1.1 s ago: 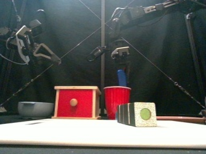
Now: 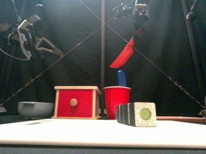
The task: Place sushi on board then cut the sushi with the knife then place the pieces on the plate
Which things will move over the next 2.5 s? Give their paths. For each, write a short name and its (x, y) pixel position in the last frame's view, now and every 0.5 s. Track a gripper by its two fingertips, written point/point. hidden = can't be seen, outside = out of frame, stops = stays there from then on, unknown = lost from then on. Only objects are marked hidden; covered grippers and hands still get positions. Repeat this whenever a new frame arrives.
red plastic knife: (126, 52) (135, 46) (141, 48) (134, 60) (131, 69) (130, 71)
robot's left gripper: (56, 51)/(56, 51) (60, 35)/(59, 35) (67, 41)/(63, 32) (84, 56)/(81, 43) (94, 67)/(95, 56) (99, 75)/(100, 66)
robot's right gripper: (134, 40)/(134, 41) (155, 34)/(155, 36) (160, 42)/(159, 44) (155, 55)/(154, 56) (151, 59)/(150, 60) (151, 60)/(150, 61)

